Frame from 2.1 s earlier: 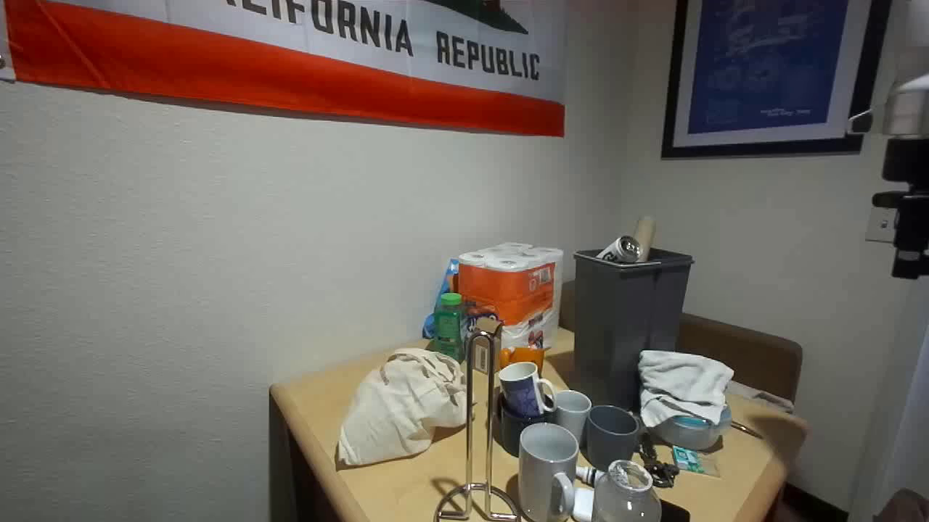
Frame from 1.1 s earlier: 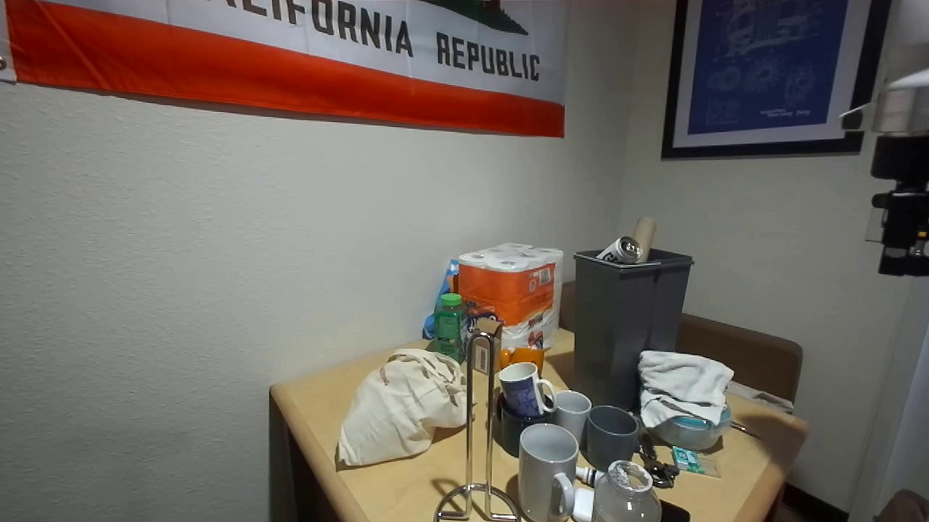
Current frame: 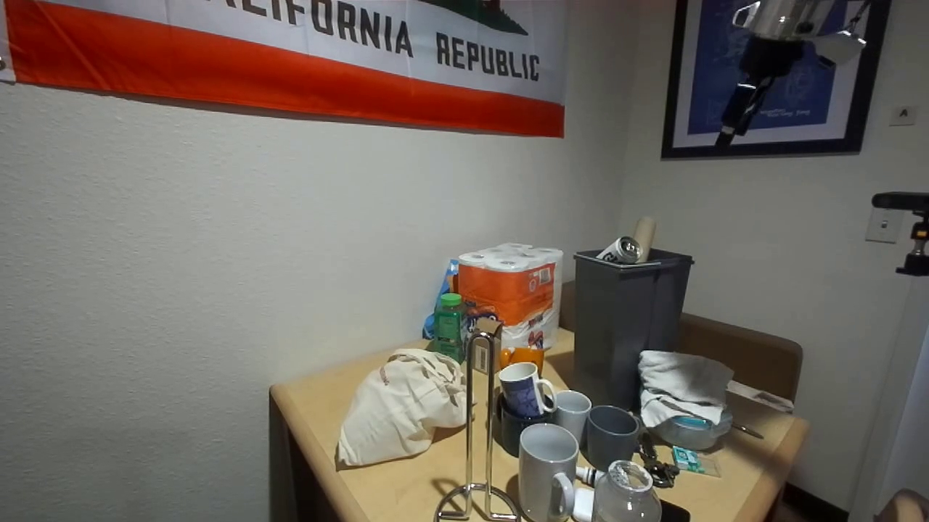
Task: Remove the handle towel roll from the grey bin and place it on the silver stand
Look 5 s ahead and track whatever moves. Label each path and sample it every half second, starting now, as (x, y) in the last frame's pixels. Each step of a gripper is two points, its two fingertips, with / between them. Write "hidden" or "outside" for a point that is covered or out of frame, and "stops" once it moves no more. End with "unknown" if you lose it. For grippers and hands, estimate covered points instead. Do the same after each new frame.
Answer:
gripper: (739, 134)/(724, 145) (735, 135)/(719, 146) (727, 147)/(711, 158) (696, 182)/(676, 189) (674, 194)/(654, 198) (672, 209)/(652, 211) (667, 217)/(648, 218) (654, 228)/(636, 227) (653, 226)/(635, 223) (657, 211)/(638, 207) (655, 212)/(635, 209)

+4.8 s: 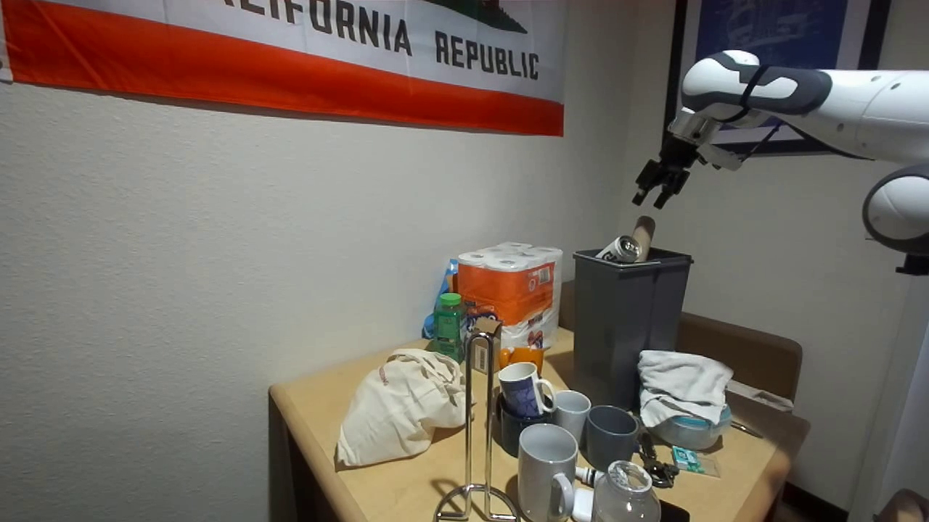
gripper: (658, 208)/(639, 204) (653, 218)/(633, 216) (652, 219)/(632, 218) (653, 224)/(634, 222) (654, 230)/(636, 227) (659, 223)/(640, 220) (670, 211)/(650, 206) (670, 216)/(650, 211) (657, 225)/(637, 220) stops

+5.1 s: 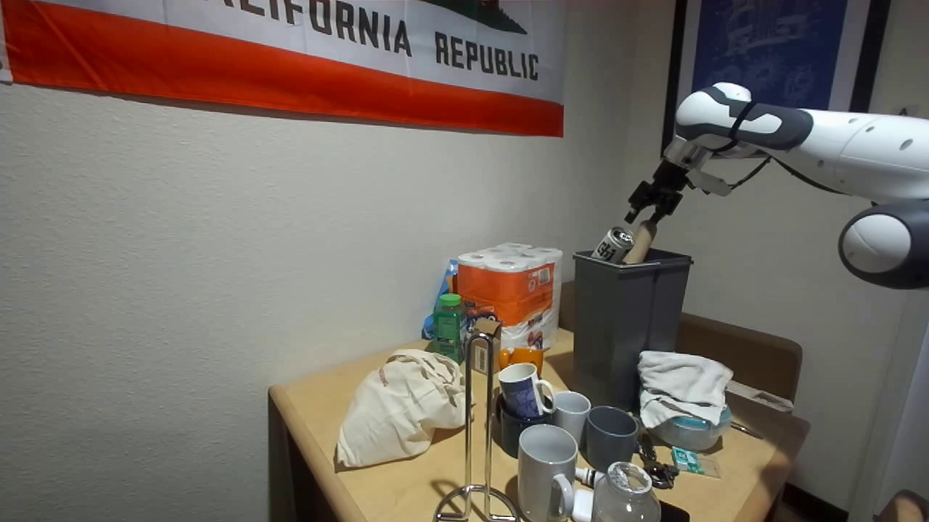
cardboard paper towel roll: (626, 278) (626, 278) (626, 278) (635, 264) (644, 250) (653, 234) (654, 198) (661, 172) (648, 142) (606, 120) (560, 139)
gripper: (651, 226)/(631, 222) (649, 231)/(629, 227) (645, 236)/(633, 233) (646, 229)/(642, 228) (659, 212)/(658, 212) (658, 195)/(657, 195) (654, 159)/(653, 159) (662, 129)/(661, 129) (656, 100)/(655, 100) (610, 67)/(609, 68) (552, 85)/(551, 85)

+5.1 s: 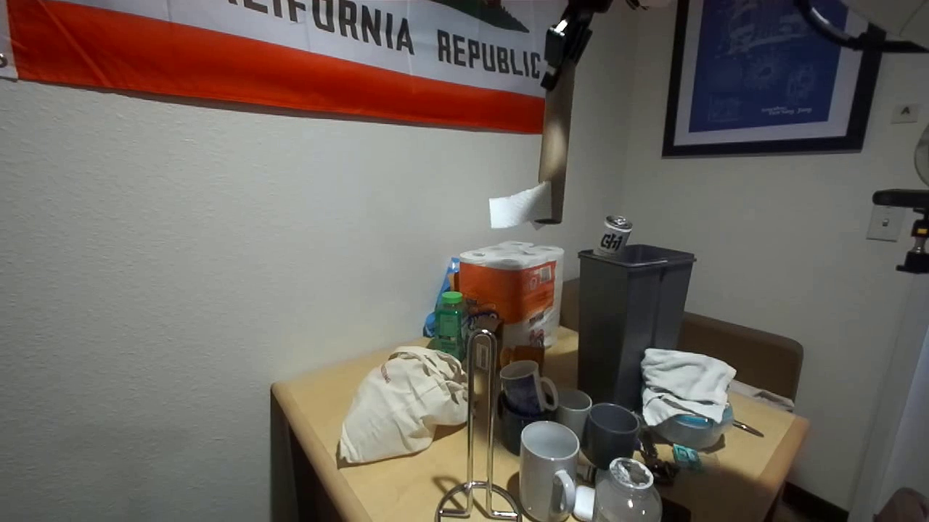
cardboard paper towel roll: (555, 142) (549, 176) (524, 191) (487, 208) (466, 227) (483, 236) (519, 239) (533, 239) (519, 234) (499, 229) (491, 220)
gripper: (548, 90)/(547, 91) (531, 121)/(531, 121) (507, 130)/(507, 130) (467, 146)/(466, 146) (450, 170)/(449, 171) (461, 177)/(460, 178) (490, 185)/(490, 186) (500, 177)/(500, 177) (492, 175)/(492, 176) (470, 163)/(469, 163) (465, 157)/(464, 158)

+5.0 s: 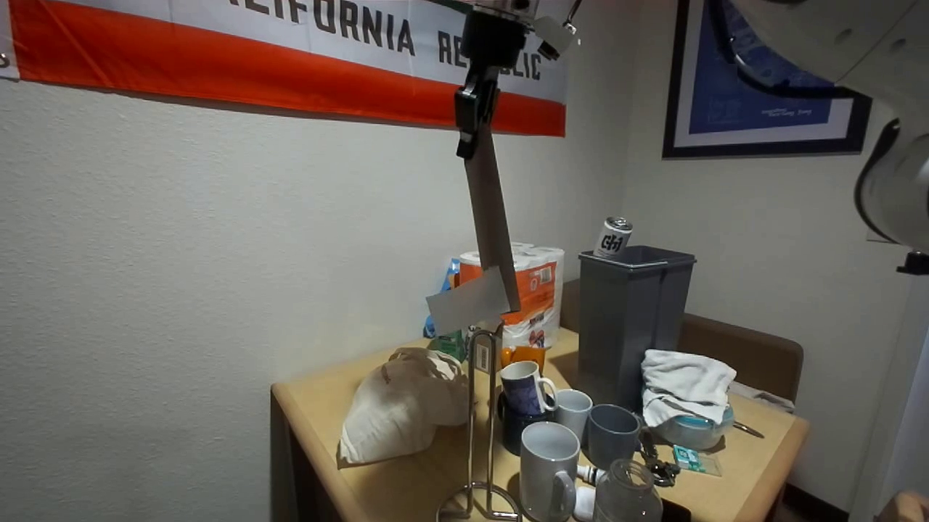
cardboard paper towel roll: (491, 220) (480, 230) (476, 237) (474, 239) (472, 241) (471, 241) (473, 243) (476, 247) stops
gripper: (465, 157)/(464, 158) (456, 167)/(456, 167) (452, 176)/(451, 177) (449, 177)/(448, 178) (447, 177)/(446, 178) (448, 178)/(447, 179) (452, 176)/(451, 177) (451, 181)/(450, 182) stops

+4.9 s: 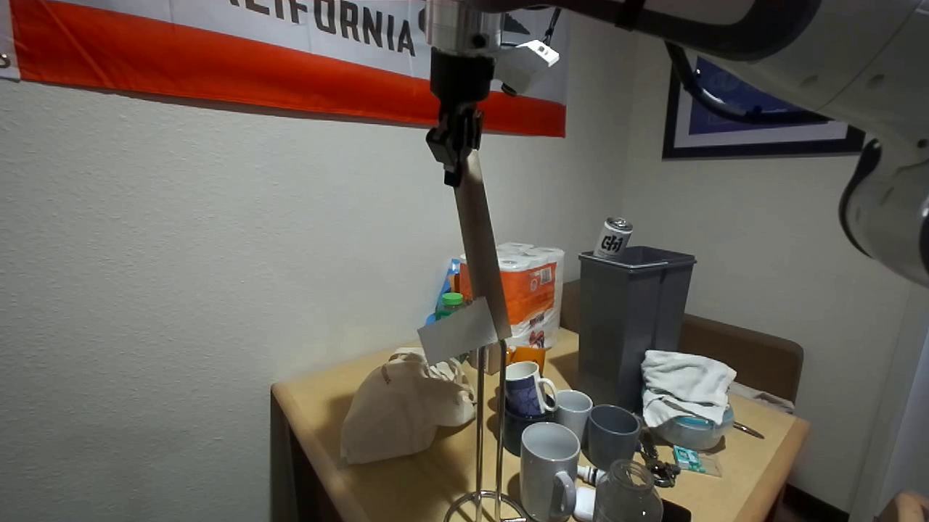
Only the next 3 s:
cardboard paper towel roll: (482, 246) (485, 247) (488, 248) (488, 245) (489, 249) (489, 387) (489, 434)
gripper: (454, 184)/(453, 185) (464, 184)/(455, 193) (476, 174)/(453, 197) (475, 170)/(451, 192) (474, 173)/(450, 194) (473, 169)/(449, 190) (466, 168)/(442, 189)

